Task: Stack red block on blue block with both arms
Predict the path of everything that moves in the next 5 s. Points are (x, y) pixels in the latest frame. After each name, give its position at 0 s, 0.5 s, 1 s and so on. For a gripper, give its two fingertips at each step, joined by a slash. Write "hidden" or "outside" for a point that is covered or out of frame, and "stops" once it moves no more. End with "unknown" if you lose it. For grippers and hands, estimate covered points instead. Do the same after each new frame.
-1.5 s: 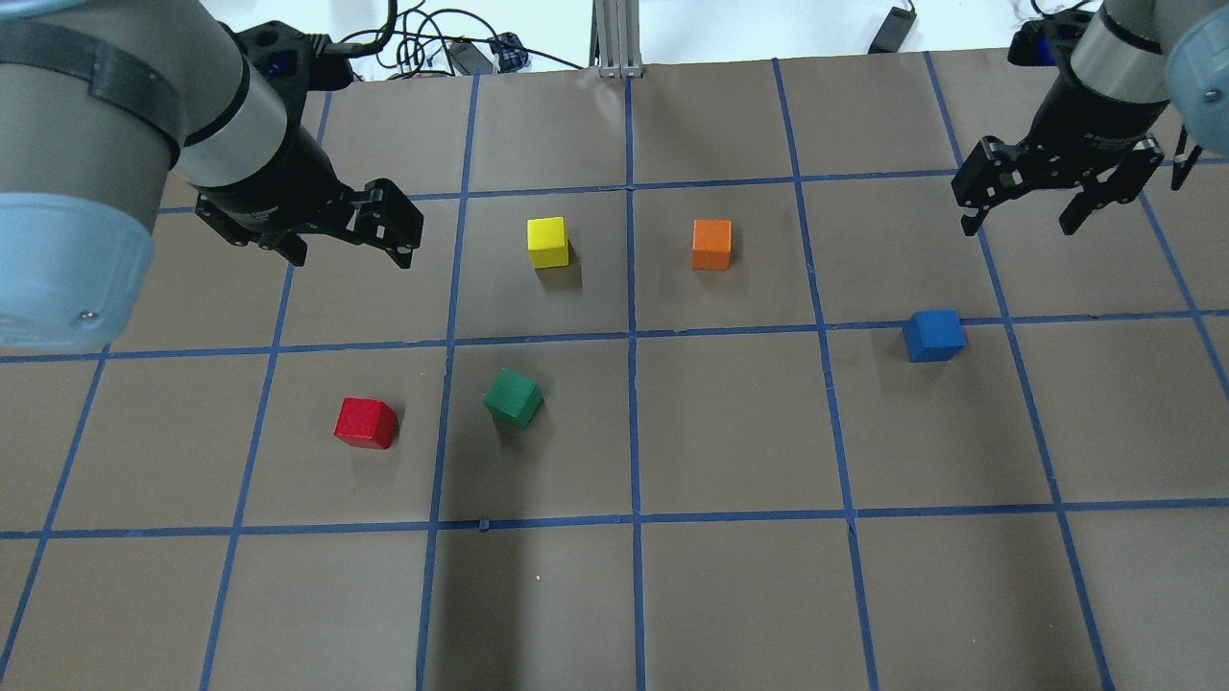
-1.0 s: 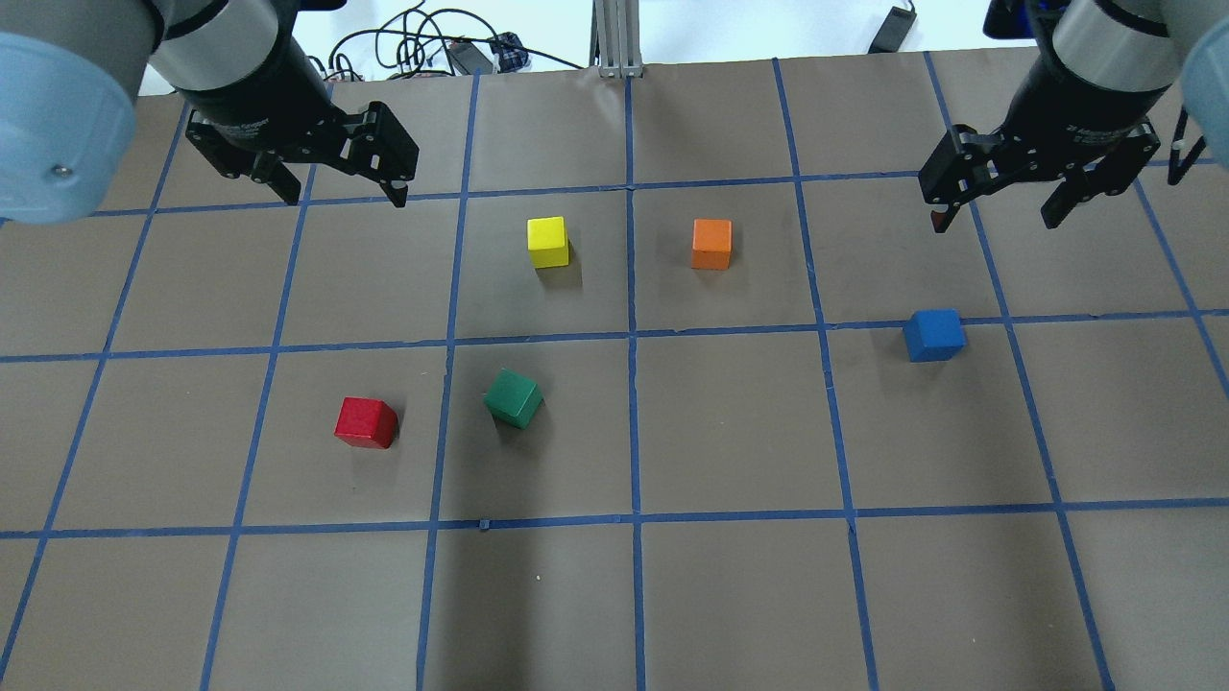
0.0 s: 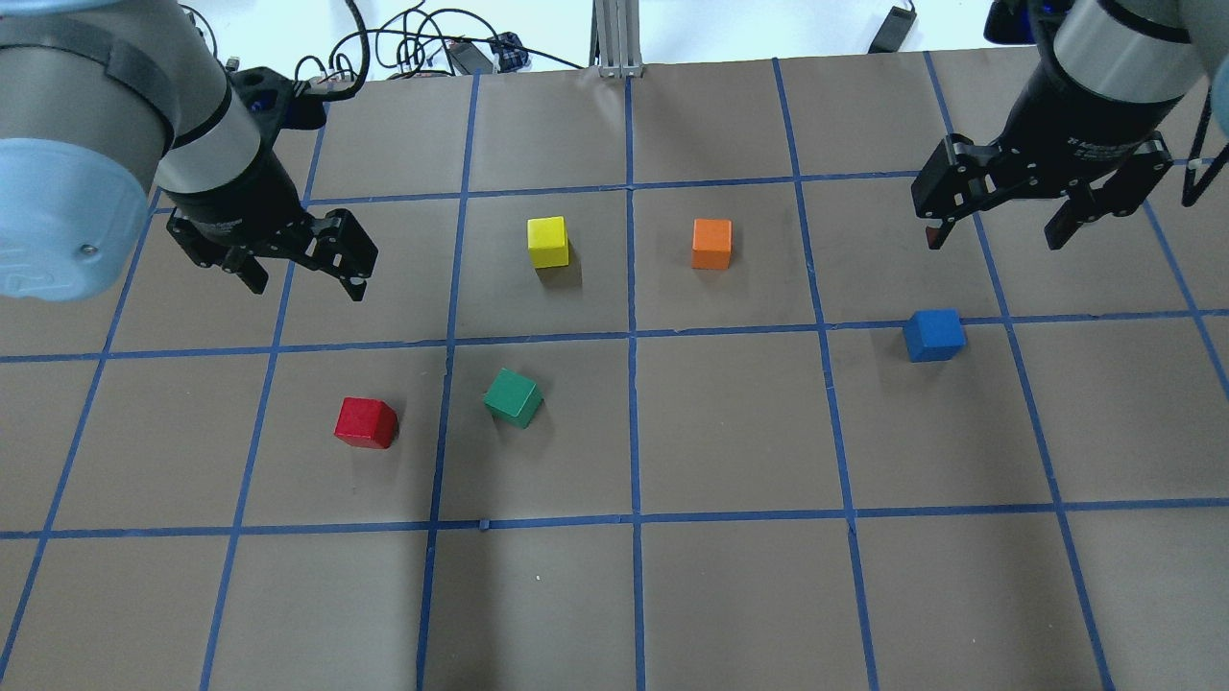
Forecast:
red block: (365, 422) (365, 422) (365, 422) (365, 419) (374, 408) (440, 340) (508, 289) (582, 305) (623, 318) stops
robot's left gripper: (267, 288)/(358, 294) (275, 348)/(353, 355) (318, 394)/(386, 405) (335, 410)/(397, 422) (348, 402)/(386, 409) (369, 324)/(409, 326) (499, 284)/(542, 283) (588, 301)/(629, 301) (603, 315)/(642, 316) (599, 317)/(654, 317) (568, 263)/(640, 261)
robot's right gripper: (935, 241)/(1045, 241) (934, 238)/(1045, 240) (935, 240)/(1046, 242) (937, 248)/(1049, 249) (931, 270)/(1041, 272) (931, 270)/(1040, 272) (929, 269)/(1038, 272) (920, 272)/(1029, 274) (901, 279)/(1009, 277) (901, 283)/(1008, 281) (890, 295)/(993, 294)

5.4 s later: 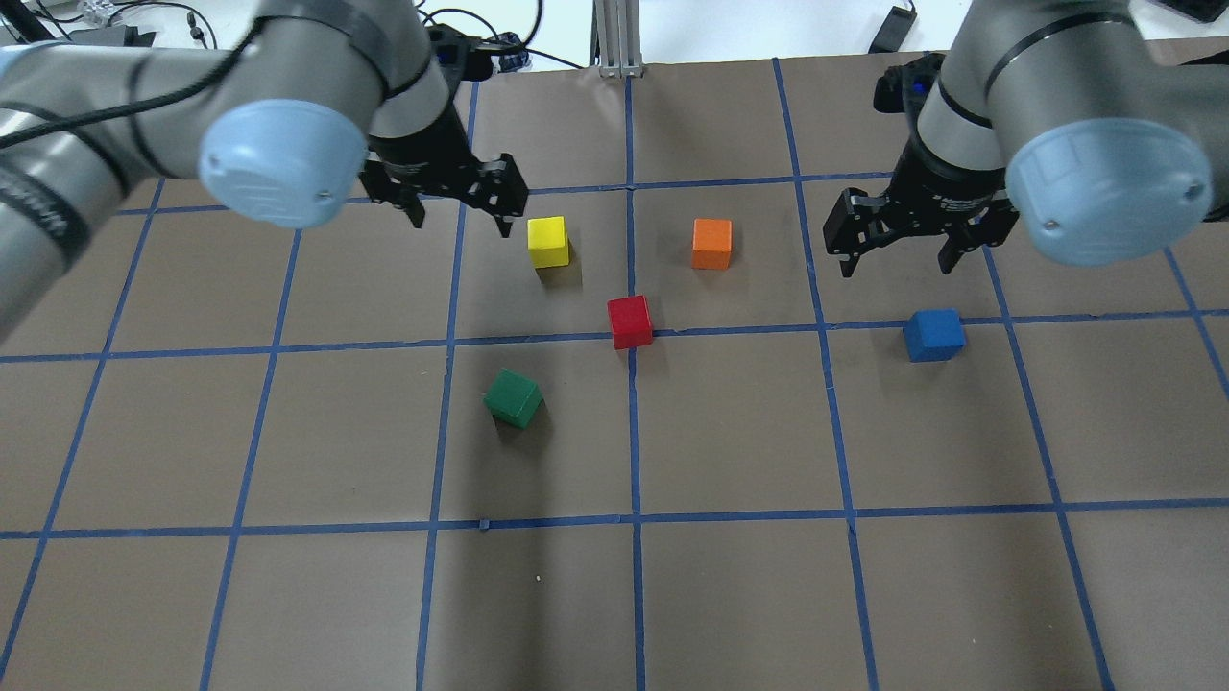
red block: (630, 322) (630, 322) (630, 322) (630, 322) (630, 322) (630, 322) (634, 315) (665, 277) (773, 260) (882, 243) (941, 252)
robot's left gripper: (427, 222)/(507, 230) (301, 192)/(396, 201) (301, 205)/(399, 205) (296, 212)/(394, 211) stops
robot's right gripper: (848, 270)/(939, 267) (763, 260)/(842, 249) (683, 251)/(756, 240) (632, 281)/(701, 275) (601, 310)/(669, 309) (597, 328)/(661, 326) (613, 327)/(652, 325) (650, 277)/(693, 277) (785, 212)/(834, 214) (877, 228)/(926, 227) (920, 260)/(966, 258)

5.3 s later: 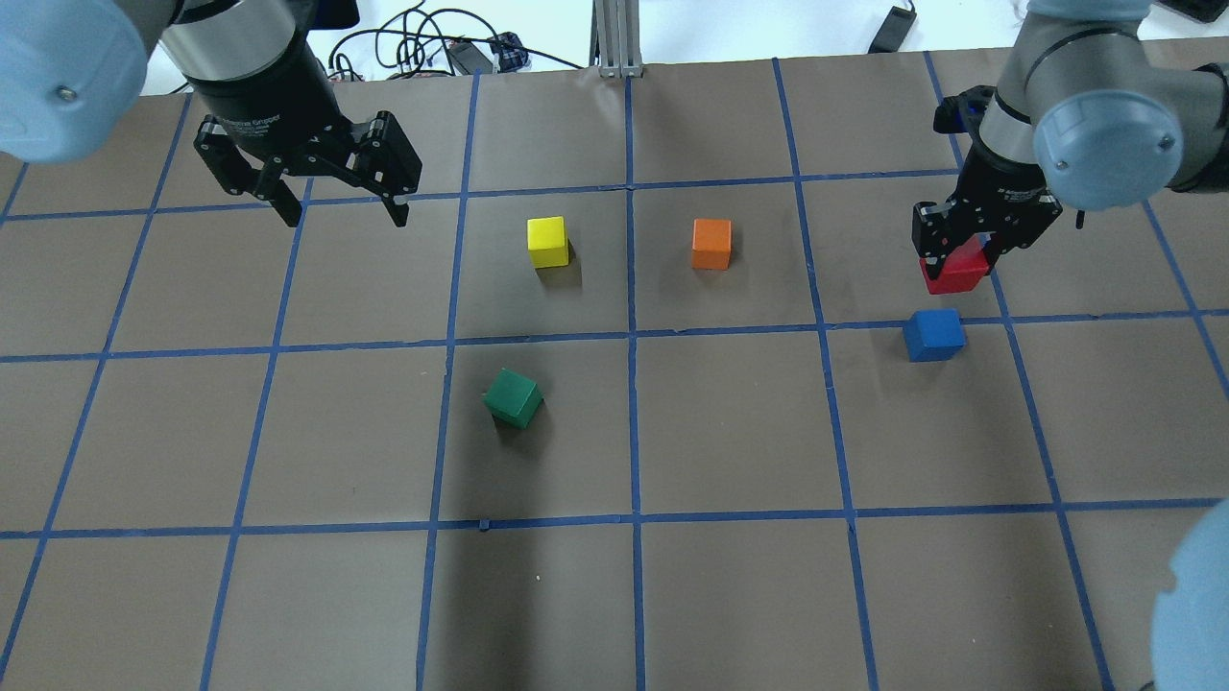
red block: (954, 265) (957, 288) (954, 297) (952, 304) stops
robot's right gripper: (934, 275)/(979, 271) (936, 298)/(979, 293) (932, 308)/(975, 303) (931, 317)/(974, 313) (931, 318)/(975, 313) (929, 319)/(978, 314) (929, 313)/(1001, 304) (968, 267)/(1058, 261) (979, 235)/(1086, 234) (909, 243)/(1016, 240) (899, 239)/(1006, 238)

